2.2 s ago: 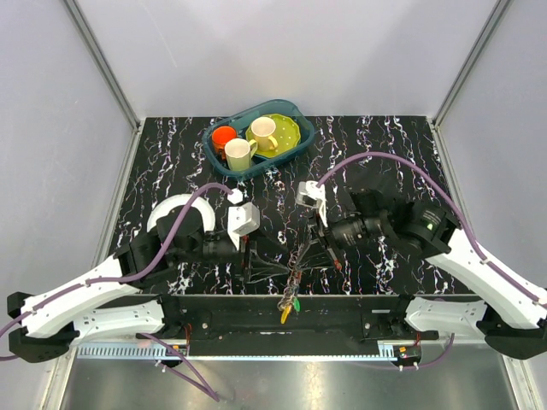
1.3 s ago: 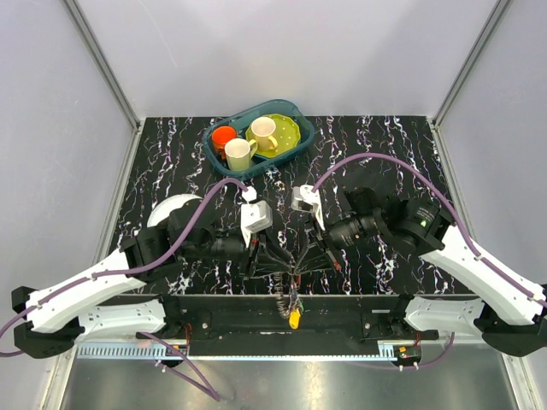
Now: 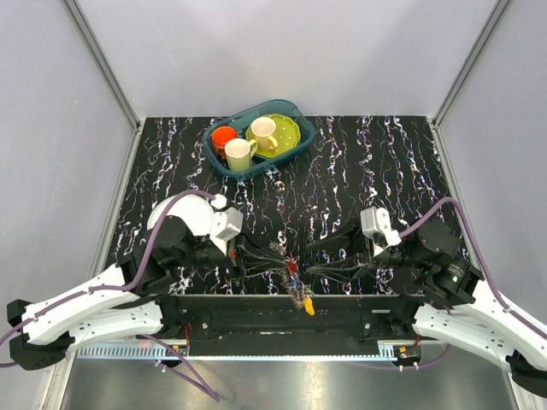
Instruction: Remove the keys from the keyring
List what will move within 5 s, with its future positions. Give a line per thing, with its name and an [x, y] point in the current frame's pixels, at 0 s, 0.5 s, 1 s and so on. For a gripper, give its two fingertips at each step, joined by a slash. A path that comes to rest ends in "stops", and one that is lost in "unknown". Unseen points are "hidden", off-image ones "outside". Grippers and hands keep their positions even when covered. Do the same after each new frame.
large metal keyring with coloured keys: [290, 276] [289, 263] [279, 253] [267, 249] [262, 254] [257, 260] [254, 263] [252, 260] [251, 258] stops
key with red tag: [293, 267] [316, 297] [326, 291] [328, 278] [325, 278] [322, 277] [320, 277] [322, 276] [324, 276] [320, 277] [314, 281]
left gripper: [288, 261]/[286, 265] [289, 247]/[288, 251] [281, 241]/[279, 245] [268, 239]/[266, 243] [263, 242]/[261, 246] [257, 244]/[256, 249] [254, 246]/[252, 250] [253, 245]/[252, 250] [252, 245]/[251, 249] [250, 245]/[249, 249] [248, 241]/[247, 245]
right gripper: [306, 248]/[307, 270] [299, 241]/[300, 266] [308, 239]/[315, 260] [323, 241]/[335, 258] [322, 251]/[332, 266] [322, 261]/[329, 273] [322, 267]/[328, 278] [327, 266]/[334, 276] [330, 267]/[336, 275] [327, 268]/[333, 278] [327, 261]/[337, 269]

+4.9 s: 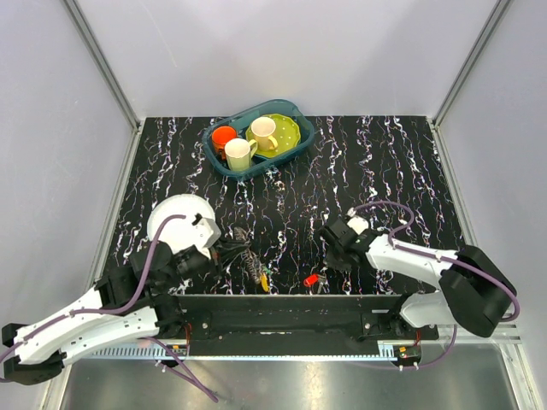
large metal keyring with coloured keys: [250, 256] [253, 242] [252, 232] [248, 230] [247, 232] [249, 234] [247, 232] [258, 223] [261, 217] [263, 219] [265, 221]
key with red tag: [314, 281] [314, 281] [314, 281] [314, 281] [313, 281] [312, 282] [316, 282] [344, 224] [374, 208] hidden hidden
left gripper: [249, 243]/[248, 248] [247, 227]/[244, 232] [245, 216]/[242, 222] [243, 215]/[239, 220] [241, 215]/[238, 220] [241, 215]/[238, 220] [241, 214]/[238, 220] [255, 207]/[250, 212] [263, 200]/[258, 202] [268, 193]/[257, 204] [273, 187]/[255, 207]
right gripper: [327, 261]/[338, 270] [323, 257]/[333, 264] [321, 265]/[329, 269] [320, 273]/[326, 276] [318, 274]/[325, 277] [316, 277]/[324, 280] [320, 278]/[325, 280] [348, 223]/[353, 226] [380, 203]/[384, 206] [367, 200]/[376, 208] [351, 198]/[366, 212]

